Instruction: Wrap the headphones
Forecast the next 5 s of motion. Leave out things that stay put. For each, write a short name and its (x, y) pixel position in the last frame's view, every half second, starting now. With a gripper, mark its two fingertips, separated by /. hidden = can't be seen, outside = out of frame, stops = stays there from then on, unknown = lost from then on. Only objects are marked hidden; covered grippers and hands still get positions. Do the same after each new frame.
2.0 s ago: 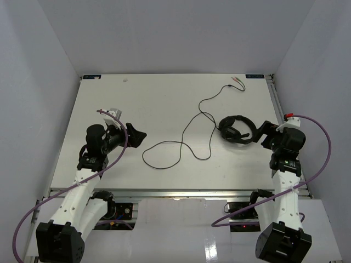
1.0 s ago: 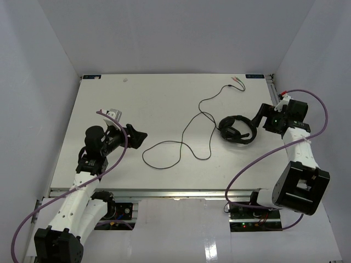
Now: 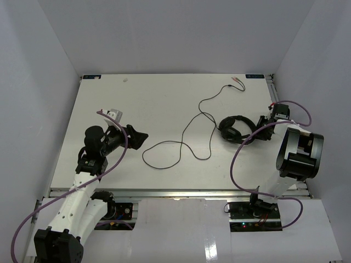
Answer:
black headphones: (237, 129) (229, 131) (203, 148) (197, 154) (193, 156) (193, 156) (193, 157) (187, 161) (180, 155) (169, 138) (169, 125)
robot's left gripper: (134, 129)/(148, 134) (147, 131)/(156, 142) (164, 126)/(172, 138) (174, 135)/(183, 149) (175, 133)/(181, 139) (178, 135)/(184, 141) (182, 137)/(184, 139) (177, 141)/(179, 143) (163, 143)/(166, 143) (150, 138)/(153, 137) (150, 129)/(152, 128)
robot's right gripper: (252, 136)/(254, 137) (245, 131)/(247, 131) (205, 129)/(206, 127) (196, 133)/(196, 131) (193, 135)/(193, 133) (194, 136)/(195, 135) (194, 137)/(195, 135) (188, 145)/(194, 129) (201, 122)/(211, 108) (211, 131)/(221, 119) (215, 141)/(224, 129)

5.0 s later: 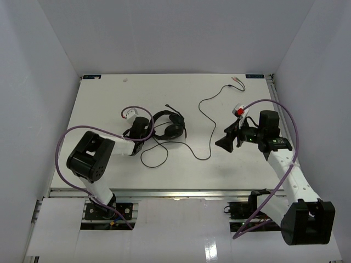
black headphones: (169, 124) (171, 126) (170, 126) (170, 126) (169, 126) (170, 122) (169, 108) (169, 97) (167, 77) (163, 65) (161, 66)
black headphone cable: (190, 130) (190, 130) (190, 130) (190, 130) (190, 130) (190, 131) (191, 131) (192, 130) (192, 126) (192, 121) (192, 121)
robot's left gripper: (150, 129)/(153, 128) (146, 130)/(156, 125) (146, 110)/(161, 112) (149, 120)/(160, 124) (154, 119)/(157, 121) (154, 120)/(155, 120) (151, 107)/(153, 107) (150, 103)/(152, 103) (150, 78)/(151, 77) (148, 70)/(149, 70) (146, 72)/(147, 71)
robot's right gripper: (215, 142)/(223, 131) (216, 147)/(222, 135) (218, 146)/(225, 133) (219, 145)/(226, 132) (220, 145)/(227, 132) (220, 148)/(227, 136) (204, 132)/(208, 115) (185, 127)/(185, 108) (175, 139)/(173, 132) (174, 134)/(173, 118) (172, 123)/(175, 107)

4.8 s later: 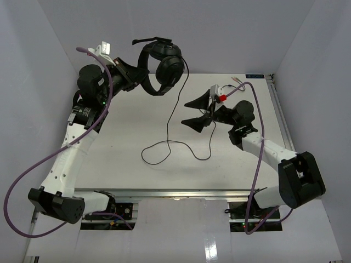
black headphones: (162, 66) (161, 67) (158, 65) (153, 60) (151, 65) (167, 100) (177, 122) (182, 133) (183, 138) (185, 139) (184, 136)
black headphone cable: (191, 121) (192, 122) (192, 123) (195, 123) (195, 122) (201, 123) stops
robot's left gripper: (147, 71)/(148, 70) (146, 73)/(147, 72) (143, 70)/(144, 69) (138, 64)/(139, 63) (131, 66)/(132, 66) (145, 96)/(147, 96) (162, 112)/(164, 113) (168, 121)/(170, 122) (172, 124)/(173, 125) (175, 126)/(176, 127) (175, 123)/(176, 124)
robot's right gripper: (181, 121)/(184, 105) (164, 132)/(162, 116) (164, 157)/(159, 145) (164, 152)/(163, 150) (175, 116)/(175, 116) (217, 106)/(217, 106) (201, 94)/(201, 94) (196, 95)/(196, 95) (188, 92)/(188, 92) (184, 92)/(184, 92) (182, 100)/(182, 99)

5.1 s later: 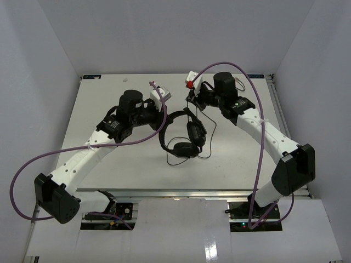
black headphones: (184, 134) (186, 115) (193, 85) (190, 61) (179, 47) (173, 47) (173, 46) (167, 40) (168, 41) (168, 42) (165, 42)
black headphone cable: (201, 125) (201, 125) (201, 118) (200, 111) (198, 108) (193, 108) (193, 102) (193, 100) (187, 101) (183, 101) (183, 102)
robot's left gripper: (172, 119)/(173, 121) (169, 104)/(171, 105) (176, 74)/(178, 75) (168, 59)/(170, 59) (151, 48)/(153, 48) (143, 44)/(145, 44) (144, 45)/(146, 45) (135, 35)/(138, 35) (134, 36)/(137, 36) (139, 40)/(141, 40) (134, 39)/(137, 39)
robot's right gripper: (186, 99)/(186, 99) (190, 109)/(190, 109) (183, 112)/(183, 107) (172, 125)/(169, 118) (175, 144)/(171, 134) (172, 148)/(169, 142) (169, 148)/(166, 141) (175, 112)/(178, 96) (160, 92)/(163, 78) (146, 104)/(145, 89) (149, 114)/(148, 100)

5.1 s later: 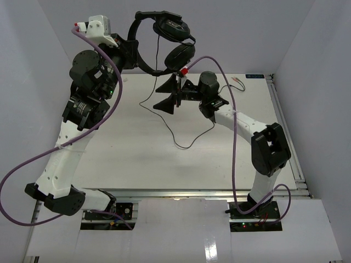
black headphones: (164, 42) (165, 45) (166, 47) (164, 44) (161, 38) (155, 33) (154, 32) (160, 36) (153, 33) stops
black headphone cable: (183, 102) (182, 103) (182, 104) (187, 105) (194, 104) (193, 103) (192, 102) (189, 99) (186, 100) (180, 104) (180, 104)
robot's left gripper: (134, 40)/(137, 40) (136, 42)/(138, 42) (138, 46)/(140, 45) (136, 44)/(138, 43) (135, 41)/(137, 40) (130, 36)/(132, 35) (125, 35)/(128, 35) (131, 38)/(133, 37) (123, 33)/(125, 32) (123, 35)/(125, 35) (125, 35)/(127, 35)
robot's right gripper: (153, 106)/(155, 91) (143, 98)/(148, 87) (138, 113)/(136, 102) (138, 144)/(134, 140) (155, 151)/(153, 147) (162, 144)/(162, 142) (173, 136)/(172, 134) (172, 137)/(170, 125) (158, 94)/(166, 82) (149, 106)/(147, 94) (143, 110)/(137, 94)

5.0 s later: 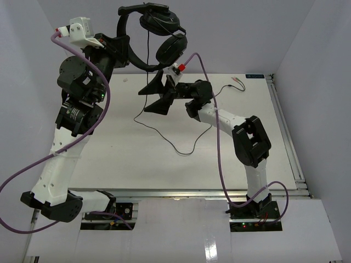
black headphones: (154, 36) (156, 34) (157, 31) (156, 30) (157, 70) (163, 102) (168, 112) (180, 106) (183, 96) (182, 107) (180, 120)
black headphone cable: (180, 104) (181, 104) (185, 103) (190, 101) (193, 107) (199, 114) (202, 113) stops
robot's left gripper: (125, 35)/(127, 35) (126, 35)/(128, 34) (128, 28)/(131, 27) (124, 29)/(127, 29) (133, 67)/(135, 68) (143, 91)/(145, 92) (151, 101)/(152, 102) (162, 98)/(164, 98) (165, 86)/(166, 86) (163, 103)/(165, 104) (164, 113)/(166, 114)
robot's right gripper: (143, 109)/(138, 94) (140, 125)/(134, 117) (151, 148)/(146, 142) (157, 156)/(157, 156) (152, 117)/(152, 117) (184, 100)/(185, 100) (178, 87)/(178, 87) (170, 93)/(170, 93) (173, 100)/(173, 100) (178, 85)/(178, 85) (179, 80)/(179, 80)

